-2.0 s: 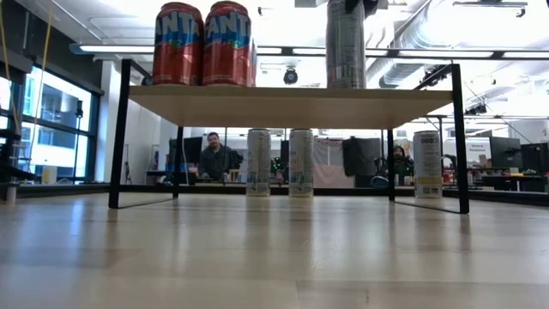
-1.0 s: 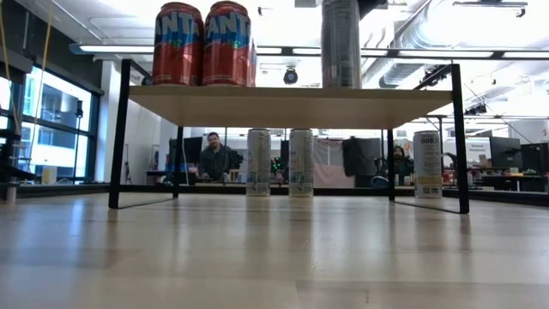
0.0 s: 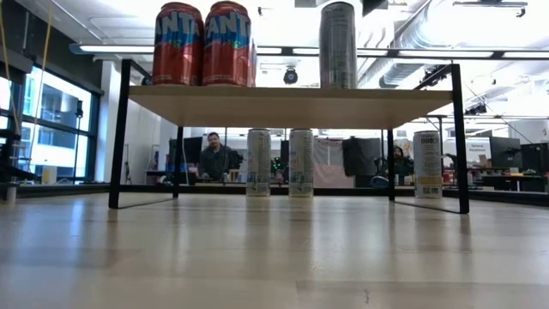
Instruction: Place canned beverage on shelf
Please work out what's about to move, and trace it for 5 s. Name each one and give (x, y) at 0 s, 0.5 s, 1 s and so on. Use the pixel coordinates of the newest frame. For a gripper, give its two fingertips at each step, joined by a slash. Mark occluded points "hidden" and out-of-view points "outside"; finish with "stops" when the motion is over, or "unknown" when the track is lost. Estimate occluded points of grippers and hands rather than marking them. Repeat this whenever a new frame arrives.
slim silver can with orange label: (338, 47) (338, 47) (338, 47) (335, 47) (331, 46) (329, 45) (327, 45) (326, 45) (321, 44) (314, 43) (308, 43)
robot's right gripper: outside/(364, 18) outside (361, 25)/(362, 26) (365, 34)/(365, 34) (355, 29)/(355, 29) (351, 28)/(351, 28) (349, 31)/(349, 31) (355, 35)/(355, 35) (335, 32)/(335, 32) (324, 22)/(324, 22) (347, 31)/(347, 31)

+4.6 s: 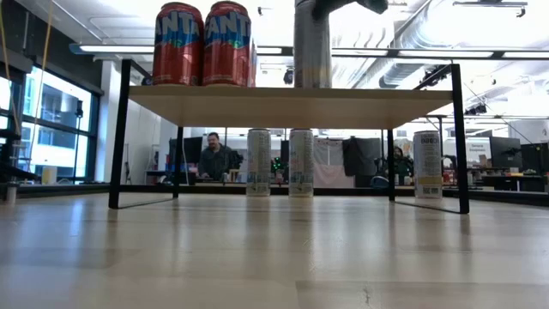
slim silver can with orange label: (312, 43) (307, 43) (302, 43) (295, 42) stops
robot's right gripper: (315, 16)/(315, 16) (352, 39)/(352, 39) (321, 20)/(321, 20) (328, 12)/(328, 12) outside outside outside outside/(274, 2) (294, 2)/(266, 28) (294, 3)/(272, 24) (282, 13)/(270, 30)

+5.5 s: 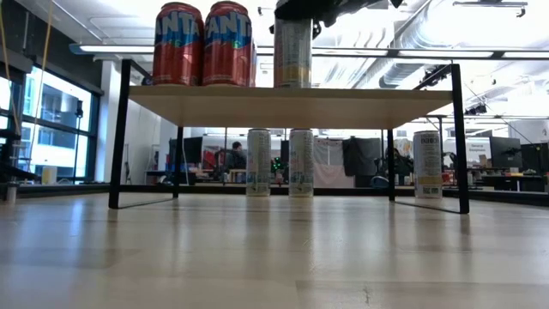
slim silver can with orange label: (293, 43) (299, 52) (301, 56) (299, 58) stops
robot's right gripper: (277, 17)/(273, 29) (276, 31)/(289, 42) (280, 33)/(299, 42) (282, 43)/(304, 47) (281, 47)/(304, 51) (275, 49)/(301, 55) (275, 35)/(302, 44) (277, 41)/(304, 52) (275, 32)/(307, 48) outside/(314, 14) (338, 21)/(367, 24)

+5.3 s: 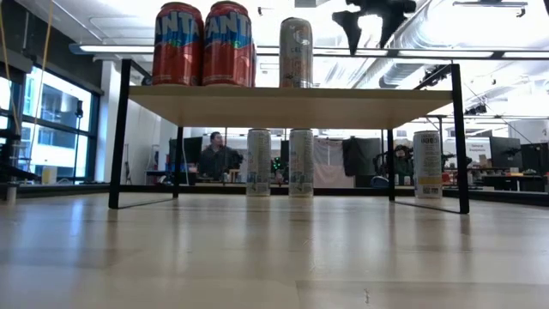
slim silver can with green label: (427, 165) (427, 165) (427, 165) (427, 165) (427, 165) (427, 165) (427, 165) (427, 165) (427, 165) (400, 102) (378, 62)
robot's left gripper: outside outside (254, 6)/(254, 6) (243, 25)/(243, 25) (235, 30)/(235, 30) (240, 29)/(240, 29) (236, 23)/(236, 23) (236, 23)/(236, 23) (236, 23)/(236, 23) (237, 13)/(237, 13) outside
robot's right gripper: (355, 54)/(383, 48) (388, 85)/(417, 77) (398, 114)/(430, 106) (405, 115)/(440, 109) (406, 117)/(439, 111) (407, 139)/(440, 132) (410, 159)/(441, 156) (414, 156)/(443, 153) (414, 154)/(437, 152) (391, 95)/(410, 94) outside/(375, 3)

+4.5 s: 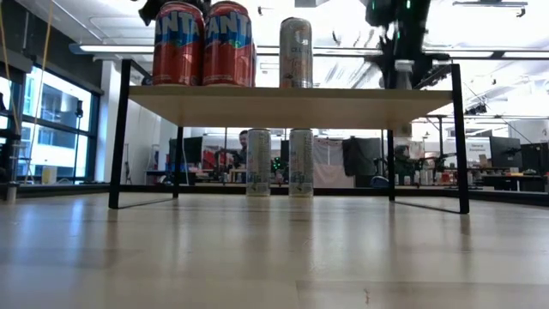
slim silver can with green label: (400, 102) (378, 62) (355, 21) (340, 15) (325, 26) (310, 37) (309, 37) (306, 36) (303, 35) stops
robot's left gripper: (237, 13)/(237, 13) outside outside outside outside outside outside outside outside outside outside
robot's right gripper: (391, 95)/(410, 94) outside/(375, 3) outside outside outside/(312, 2) (326, 8)/(297, 18) (327, 7)/(296, 17) (324, 6)/(294, 20) (325, 0)/(292, 14) outside/(295, 4) outside

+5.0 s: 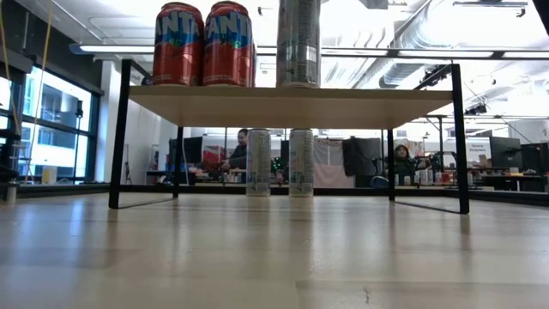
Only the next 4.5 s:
robot's right gripper: outside outside outside (319, 12)/(332, 20) (339, 34)/(349, 37) (310, 42)/(320, 48) (332, 48)/(343, 52) (300, 17)/(310, 24) (325, 37)/(335, 41) (300, 31)/(309, 36)

